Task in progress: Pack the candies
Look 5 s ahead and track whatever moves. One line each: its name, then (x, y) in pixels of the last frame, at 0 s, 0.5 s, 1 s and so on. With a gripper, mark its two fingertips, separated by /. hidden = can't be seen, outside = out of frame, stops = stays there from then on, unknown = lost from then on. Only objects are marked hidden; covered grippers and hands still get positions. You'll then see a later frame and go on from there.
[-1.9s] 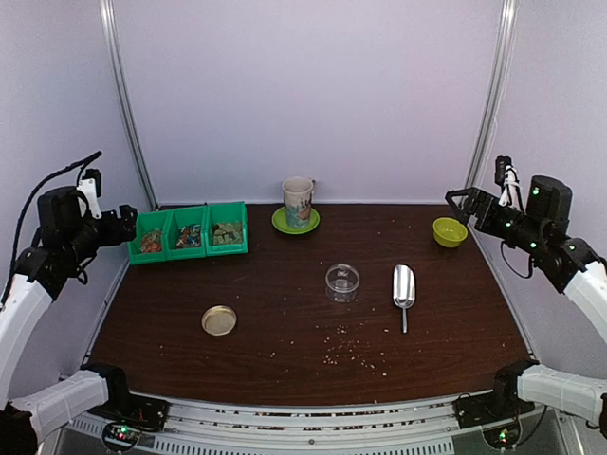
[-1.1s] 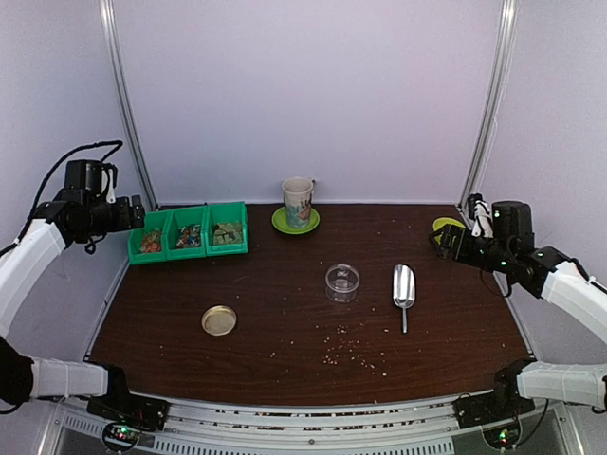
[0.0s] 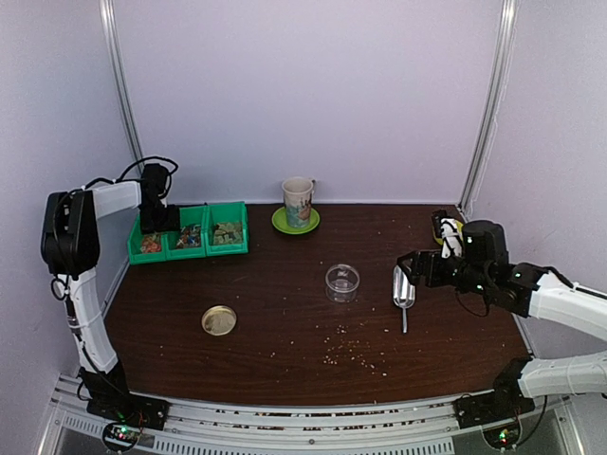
green three-compartment candy bin: (189, 232) (189, 232) (195, 234) (211, 244) (227, 253) (245, 260) (252, 262) (267, 261) (276, 259) stops
robot's left gripper: (154, 231)/(176, 229) (160, 235)/(176, 233) (167, 242)/(175, 239) (177, 249)/(186, 247) (199, 264)/(209, 261) (221, 278)/(237, 273) (228, 283)/(256, 273) (248, 280)/(281, 267) (258, 256)/(293, 245) (228, 227)/(266, 230) (219, 236)/(256, 244)
robot's right gripper: (398, 261)/(428, 258) (394, 262)/(424, 258) (392, 264)/(421, 260) (390, 265)/(419, 261) (389, 265)/(419, 261) (388, 266)/(418, 262) (384, 270)/(415, 264) (377, 276)/(408, 267) (370, 273)/(401, 262) (345, 253)/(376, 244) (332, 261)/(360, 257)

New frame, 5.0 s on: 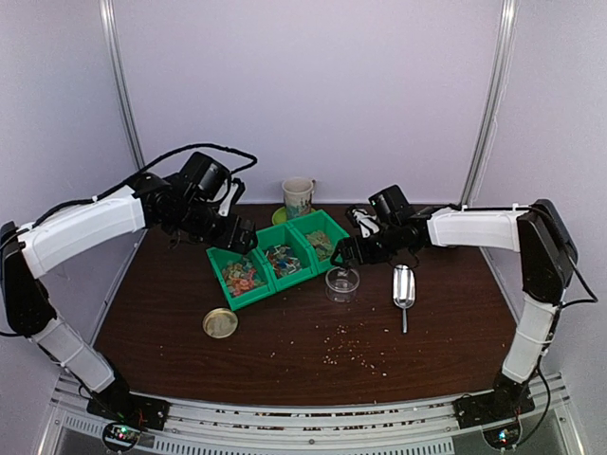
clear round jar: (342, 283) (339, 294) (337, 304) (335, 310) stops
metal scoop: (404, 291) (404, 291) (404, 291) (404, 291) (404, 291) (404, 291) (404, 291) (397, 290) (394, 288) (363, 287) (327, 291)
robot's left gripper: (219, 236)/(256, 244) (203, 235)/(238, 242) (207, 238)/(240, 241) (209, 240)/(241, 243) (209, 242)/(241, 244) (208, 242)/(241, 244) (207, 240)/(240, 243) (206, 240)/(238, 242) (206, 241)/(239, 243) (224, 241)/(250, 243) (249, 251)/(267, 253)
robot's right gripper: (332, 261)/(360, 257) (324, 267)/(349, 263) (322, 291)/(343, 286) (319, 308)/(340, 300) (349, 275)/(378, 267) (383, 295)/(417, 292) (384, 312)/(411, 309) (389, 316)/(400, 314) (397, 314)/(399, 314) (378, 281)/(380, 280) (342, 294)/(344, 292)

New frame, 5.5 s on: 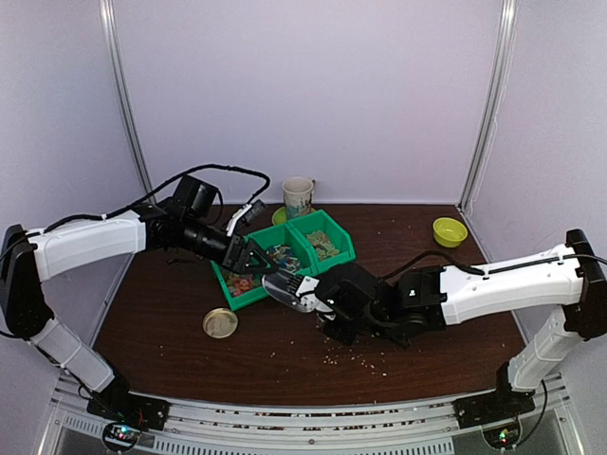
metal scoop: (293, 294) (293, 291) (291, 285) (289, 283) (288, 283) (288, 283) (291, 285) (296, 285) (299, 280) stops
robot's left gripper: (266, 267)/(277, 269) (272, 271)/(278, 272) (273, 273)/(278, 274) (274, 273)/(277, 274) (274, 274)/(277, 275) (273, 277)/(274, 278) (274, 277)/(275, 277) (277, 275)/(277, 275) (280, 271)/(280, 271) stops
robot's right gripper: (323, 309)/(324, 306) (322, 306)/(324, 303) (321, 301)/(323, 297) (320, 299)/(322, 296) (319, 302)/(320, 298) (316, 304)/(318, 300) (321, 325)/(342, 283) (332, 325)/(357, 279) (316, 320)/(333, 285) (324, 303)/(330, 291) (323, 302)/(329, 291)

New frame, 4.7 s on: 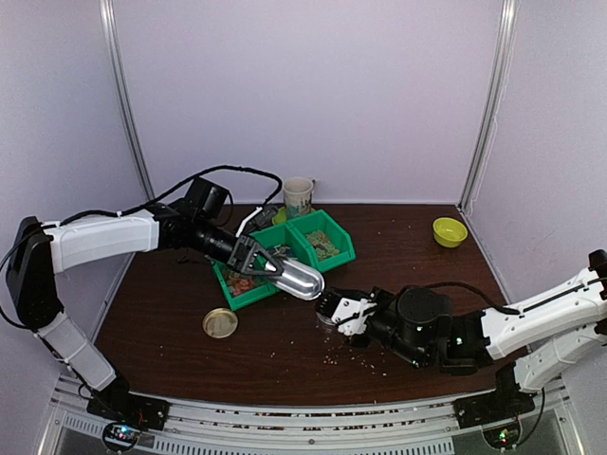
metal scoop: (301, 281) (301, 281) (300, 282) (300, 282) (300, 283) (300, 283) (299, 281) (299, 280) (301, 277) (316, 268) (331, 258)
robot's left gripper: (281, 273)/(282, 273) (281, 273)/(282, 273) (281, 274)/(282, 274) (282, 274)/(282, 274) (282, 275)/(283, 275) (282, 275)/(283, 275) (282, 275)/(283, 275) (282, 274)/(282, 274) (280, 273)/(284, 273) (264, 256)/(275, 256) (250, 243)/(266, 244)
robot's right gripper: (324, 301)/(330, 290) (322, 302)/(328, 291) (322, 299)/(327, 290) (322, 298)/(325, 291) (322, 298)/(324, 292) (321, 298)/(324, 293) (320, 298)/(323, 292) (320, 295)/(322, 292) (322, 291)/(324, 288) (341, 286)/(343, 283) (356, 276)/(358, 273)

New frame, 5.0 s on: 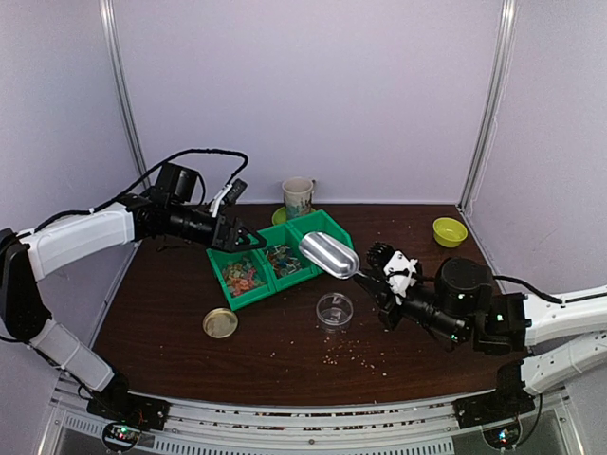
metal scoop: (332, 258) (331, 261) (329, 264) (337, 261) (346, 256) (347, 256) (346, 257) stops
robot's left gripper: (249, 243)/(265, 244) (233, 229)/(253, 232) (226, 227)/(248, 233) (213, 183)/(241, 188) (209, 176)/(239, 179) (196, 175)/(226, 176) (193, 175)/(220, 176) (198, 189)/(224, 190) (200, 202)/(224, 202) (200, 209)/(223, 209) (201, 220)/(223, 219)
robot's right gripper: (356, 276)/(358, 274) (353, 284)/(355, 282) (351, 282)/(354, 280) (359, 277)/(362, 275) (368, 273)/(370, 270) (367, 274)/(369, 272) stops

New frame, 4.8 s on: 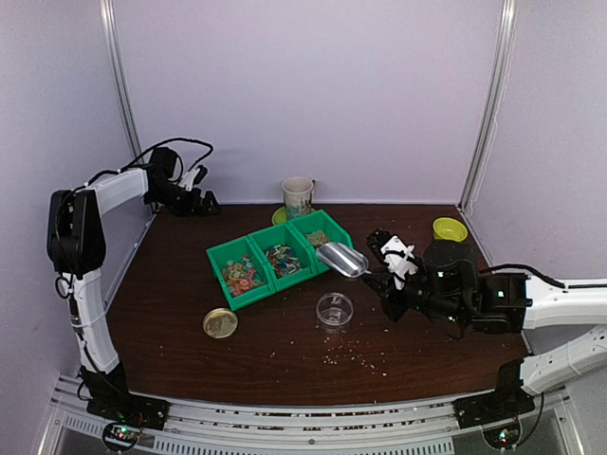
green three-compartment candy bin: (281, 258) (281, 258) (281, 258) (281, 258) (282, 260) (282, 263) (284, 265) (284, 266) (285, 267) (286, 268) (290, 269)
metal scoop: (345, 262) (344, 262) (342, 265) (341, 267) (341, 270) stops
robot's left gripper: (199, 214)/(222, 213) (203, 223)/(224, 222) (211, 232)/(231, 229) (223, 238)/(242, 237) (226, 254)/(242, 252) (229, 265)/(245, 263) (231, 262)/(247, 262) (226, 264)/(240, 266) (229, 268)/(243, 270) (233, 272)/(243, 274) (239, 276)/(246, 278)

